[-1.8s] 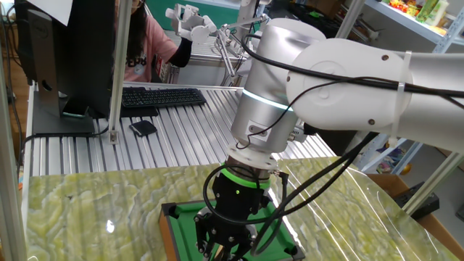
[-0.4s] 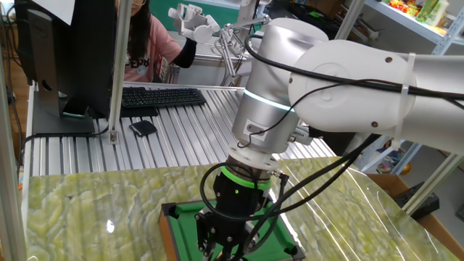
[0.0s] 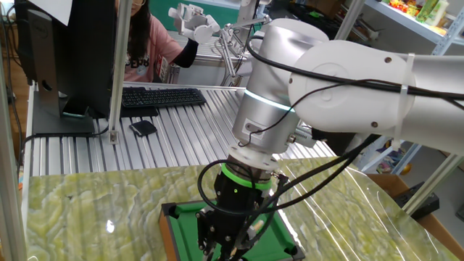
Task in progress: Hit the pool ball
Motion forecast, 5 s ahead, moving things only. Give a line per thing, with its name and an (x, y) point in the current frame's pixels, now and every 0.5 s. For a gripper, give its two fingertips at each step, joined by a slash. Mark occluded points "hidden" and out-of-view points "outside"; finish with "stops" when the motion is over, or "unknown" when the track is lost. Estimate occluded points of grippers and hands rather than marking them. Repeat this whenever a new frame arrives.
wooden mini pool cue with black handle: (233, 252) (239, 257) (241, 258) (242, 258) (243, 258) (243, 259) (244, 259) (244, 259) (246, 260) (245, 257) (242, 253)
gripper: outside outside outside outside outside outside outside outside outside (208, 260)/outside (207, 254)/(210, 260)

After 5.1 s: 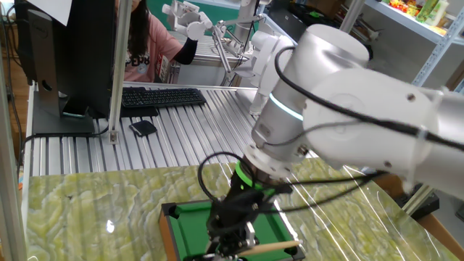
wooden mini pool cue with black handle: (241, 252) (238, 246) (235, 240) (233, 236) (233, 235) (233, 235) (233, 235) (234, 236) stops
gripper: (205, 252)/(208, 258) (202, 247)/(206, 253) (198, 238)/(201, 244) (201, 240)/(205, 246) (202, 242)/(207, 248) (202, 242)/(208, 247) (207, 246)/(213, 251) (208, 246)/(214, 251) stops

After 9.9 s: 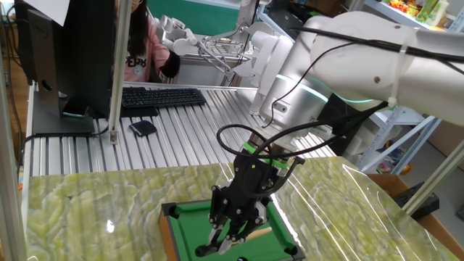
wooden mini pool cue with black handle: (235, 240) (236, 239) (239, 234) (243, 229) (242, 226) (236, 221) (232, 221) (228, 224) (225, 231) (222, 237) (221, 240)
gripper: (210, 246)/(216, 251) (210, 245)/(216, 250) (214, 240)/(220, 245) (219, 236)/(226, 241) (220, 233)/(227, 238) (219, 233)/(227, 237) (218, 238)/(226, 241) (216, 241)/(224, 245) (210, 252)/(218, 255) (209, 257)/(217, 260) (209, 259)/outside

